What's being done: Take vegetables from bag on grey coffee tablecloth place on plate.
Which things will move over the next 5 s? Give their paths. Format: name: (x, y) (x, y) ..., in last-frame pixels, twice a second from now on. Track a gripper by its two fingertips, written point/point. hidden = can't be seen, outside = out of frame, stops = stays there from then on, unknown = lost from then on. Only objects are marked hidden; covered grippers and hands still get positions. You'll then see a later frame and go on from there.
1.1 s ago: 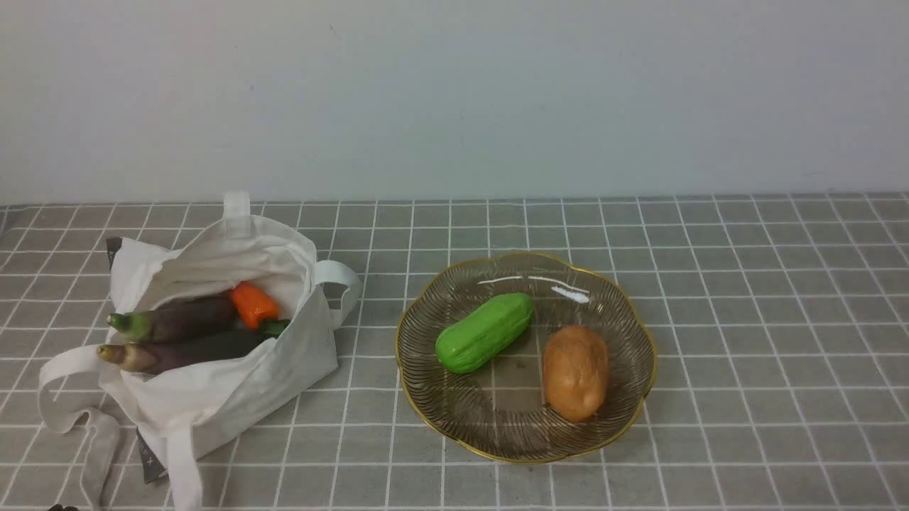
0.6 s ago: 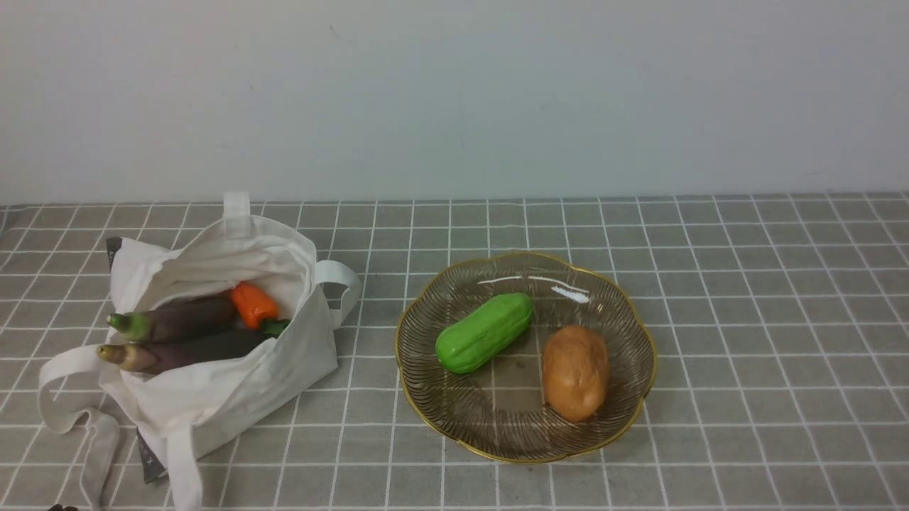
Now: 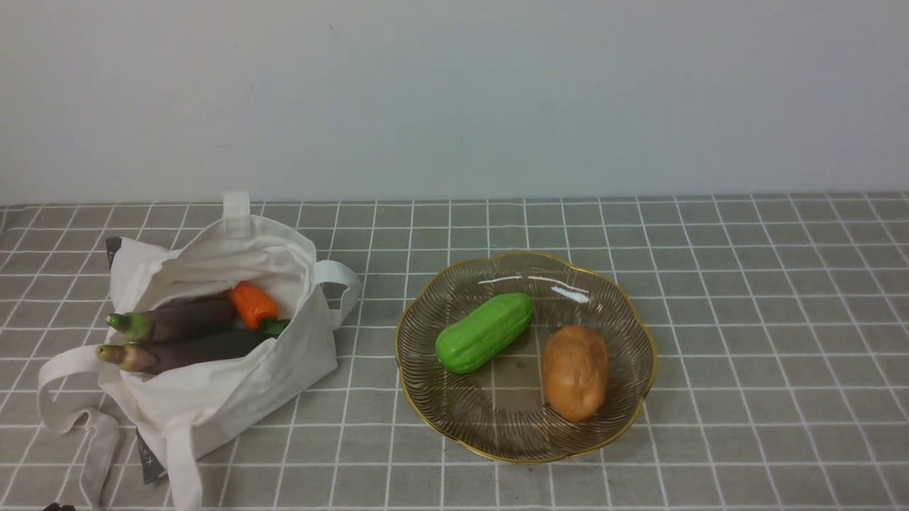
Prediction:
purple eggplant with green stem: (176, 318) (176, 318) (176, 318) (176, 318) (176, 318) (176, 318) (178, 320) (231, 315) (378, 288) (485, 298) (506, 351)
robot's left gripper: outside (59, 460)/(59, 460) outside (159, 406)/(159, 406) (187, 324)/(187, 324) (166, 297)/(171, 300) (142, 304)/(183, 330) (168, 330)/(189, 340) (223, 264)/(248, 275) (476, 312)/(498, 328) (456, 332)/(510, 357)

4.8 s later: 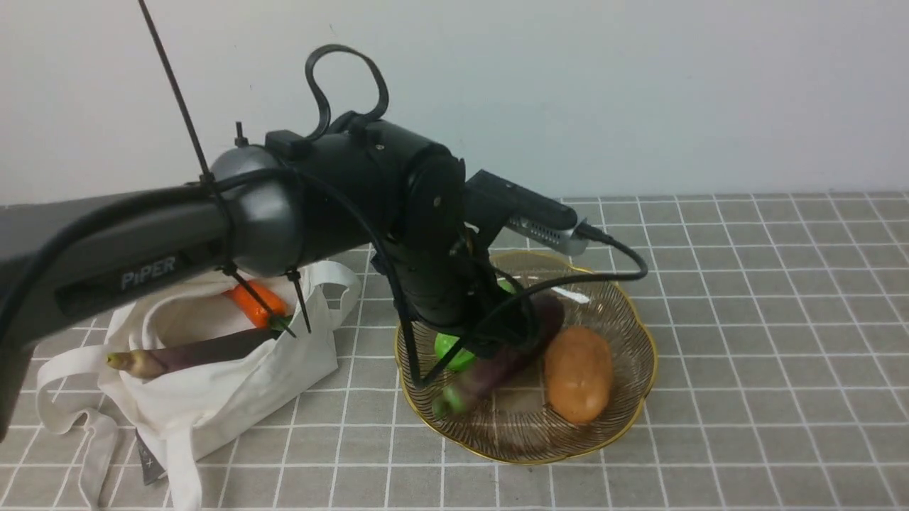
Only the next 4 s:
robot's left gripper: (462, 331)/(499, 352) (437, 251)/(453, 258) (214, 111)/(214, 111) outside outside outside stops

